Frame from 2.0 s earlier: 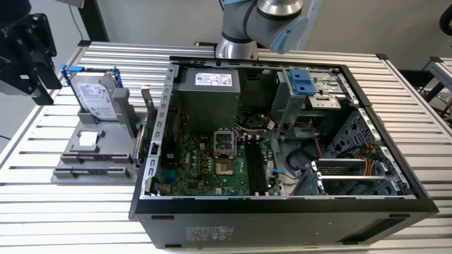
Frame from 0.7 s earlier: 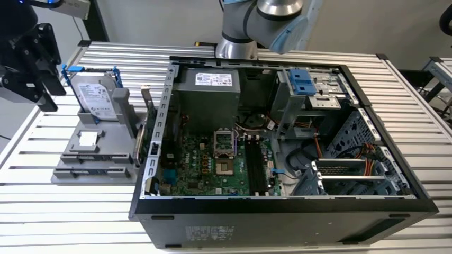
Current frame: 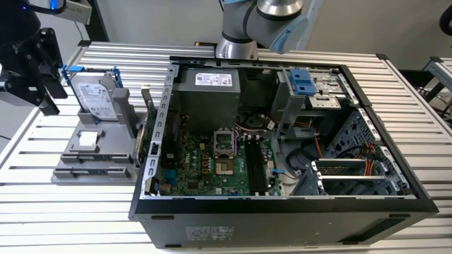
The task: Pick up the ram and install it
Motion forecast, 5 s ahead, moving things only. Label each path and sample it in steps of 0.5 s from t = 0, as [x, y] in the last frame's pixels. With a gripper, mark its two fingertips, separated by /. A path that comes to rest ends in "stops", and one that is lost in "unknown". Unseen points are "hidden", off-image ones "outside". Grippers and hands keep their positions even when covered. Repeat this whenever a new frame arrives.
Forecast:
gripper: [63, 81]/[42, 120] [64, 84]/[43, 123] [65, 86]/[44, 125] [66, 88]/[45, 127] [68, 91]/[47, 129] [68, 94]/[48, 132] [69, 95]/[49, 134] [70, 97]/[50, 136] [71, 99]/[51, 138] [72, 102]/[53, 140] [74, 105]/[54, 143]

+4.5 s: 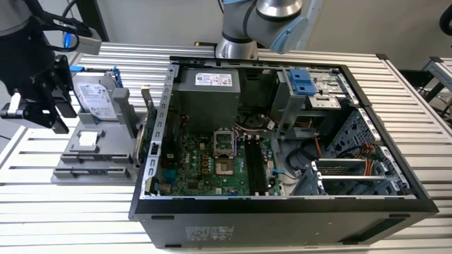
gripper: [72, 102]/[53, 140] [74, 105]/[54, 143] [75, 108]/[56, 146] [76, 111]/[58, 149] [78, 114]/[60, 152] [79, 117]/[62, 155] [81, 120]/[63, 158] [82, 123]/[65, 160] [83, 125]/[67, 163] [85, 128]/[68, 165] [86, 130]/[69, 168]

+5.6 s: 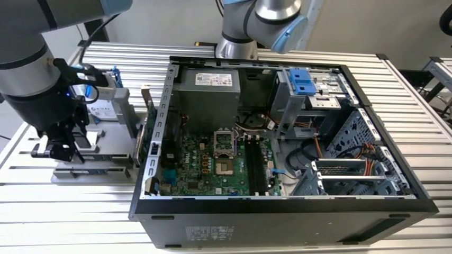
gripper: [87, 134]/[70, 171] [89, 137]/[72, 174] [90, 140]/[73, 176] [92, 142]/[75, 178] [93, 144]/[76, 180] [94, 147]/[78, 183] [95, 149]/[80, 185] [96, 150]/[80, 186] [96, 151]/[80, 187] [96, 151]/[80, 187] [92, 166]/[88, 176]

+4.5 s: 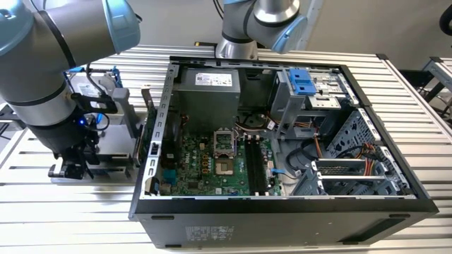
RAM stick: [90, 172] [90, 172] [90, 172] [90, 172] [90, 172] [89, 170] [88, 167] [85, 164] [83, 160] [81, 157] [78, 153]
gripper: [96, 151]/[80, 187] [92, 166]/[88, 176] [91, 172]/[91, 172] [91, 172]/[91, 172] [91, 172]/[91, 172] [90, 171]/[90, 171] [88, 168]/[88, 168] [85, 164]/[85, 164] [83, 161]/[83, 161] [80, 157]/[80, 157] [78, 153]/[78, 153]

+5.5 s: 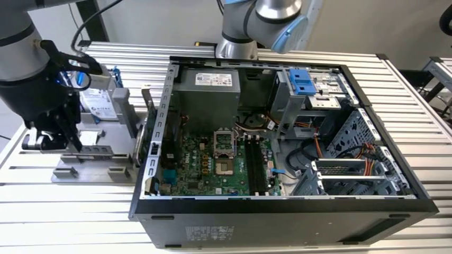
RAM stick: [76, 150] [73, 146] [71, 142] [68, 138] [65, 135] [63, 132] [60, 128] [57, 125] [54, 121] [50, 116] [47, 112]
gripper: [75, 149]/[75, 149] [72, 145]/[72, 145] [69, 141]/[69, 141] [67, 137]/[67, 137] [64, 134]/[64, 134] [62, 131]/[62, 131] [60, 128]/[60, 128] [57, 124]/[57, 124] [55, 120]/[55, 120] [51, 115]/[51, 115] [48, 110]/[48, 110]

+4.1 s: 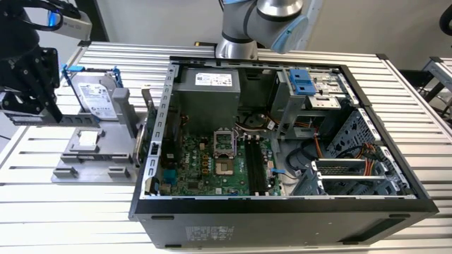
RAM stick: [53, 120] [50, 116] [46, 111] [44, 108] [44, 107] [51, 108] [60, 108] [71, 108] [83, 108] [96, 108] [109, 108]
gripper: [54, 119]/[54, 119] [50, 114]/[50, 114] [47, 109]/[47, 109] [45, 107]/[45, 107] [46, 107]/[46, 107] [54, 107]/[54, 107] [64, 107]/[64, 107] [75, 107]/[75, 107] [88, 107]/[88, 107] [101, 108]/[101, 108] [115, 108]/[115, 108]

